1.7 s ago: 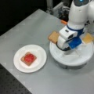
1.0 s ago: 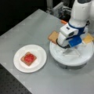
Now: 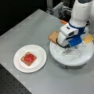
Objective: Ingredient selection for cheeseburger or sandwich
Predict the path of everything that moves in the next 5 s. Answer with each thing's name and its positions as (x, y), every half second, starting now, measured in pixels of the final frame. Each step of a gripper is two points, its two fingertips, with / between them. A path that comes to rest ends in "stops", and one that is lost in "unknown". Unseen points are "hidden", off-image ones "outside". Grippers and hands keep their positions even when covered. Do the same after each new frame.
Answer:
plain bread slice: (56, 37) (56, 37) (57, 36) (57, 36) (57, 36) hidden hidden hidden hidden (57, 36) (57, 36)
gripper: (66, 48)/(76, 44) (66, 50)/(76, 45) (66, 50)/(76, 45) (65, 50)/(76, 44) (64, 50)/(75, 44) (63, 50)/(75, 44) (63, 49)/(75, 43) (63, 48)/(76, 42) (60, 45)/(74, 41) (60, 39)/(76, 39) (62, 37)/(77, 38)

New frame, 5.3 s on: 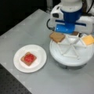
gripper: (64, 33)/(79, 36) (63, 28)/(78, 32) (58, 24)/(71, 29) (52, 20)/(64, 23) (50, 18)/(61, 19) (48, 22)/(56, 22) (48, 25)/(55, 24) (51, 29)/(56, 26) (52, 30)/(57, 26) (53, 33)/(57, 28) (53, 36)/(56, 30)

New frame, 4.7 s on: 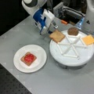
plain bread slice: (57, 36) (57, 36) (57, 36) (57, 36) (57, 36) (55, 33) (52, 31) (48, 30) (44, 29) (41, 30) (35, 34)
gripper: (53, 34)/(56, 29) (54, 36)/(57, 30) (54, 36)/(57, 30) (54, 35)/(56, 32) (55, 34)/(55, 33) (53, 32)/(54, 31) (50, 29)/(50, 28) (46, 27)/(47, 26) (42, 25)/(43, 24) (38, 27)/(38, 26) (33, 32)/(34, 32)

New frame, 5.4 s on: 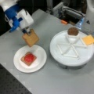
plain bread slice: (31, 38) (27, 44) (24, 50) (24, 52) (25, 52) (26, 53) (27, 53) (27, 53) stops
gripper: (28, 35)/(29, 35) (24, 42)/(25, 41) (21, 48)/(22, 48) (22, 49)/(23, 49) (22, 50)/(23, 50) (24, 50)/(24, 50) (24, 51)/(25, 51) stops

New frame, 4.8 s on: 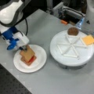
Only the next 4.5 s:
plain bread slice: (27, 54) (27, 55) (27, 56) (27, 56) (33, 60) (37, 62) stops
gripper: (25, 51)/(26, 51) (25, 52)/(26, 52) (25, 53)/(25, 53) (24, 53)/(25, 53) (24, 54)/(26, 54) (22, 54)/(27, 53) (20, 51)/(26, 50) (20, 46)/(26, 44) (25, 39)/(32, 38) (35, 33)/(44, 34)

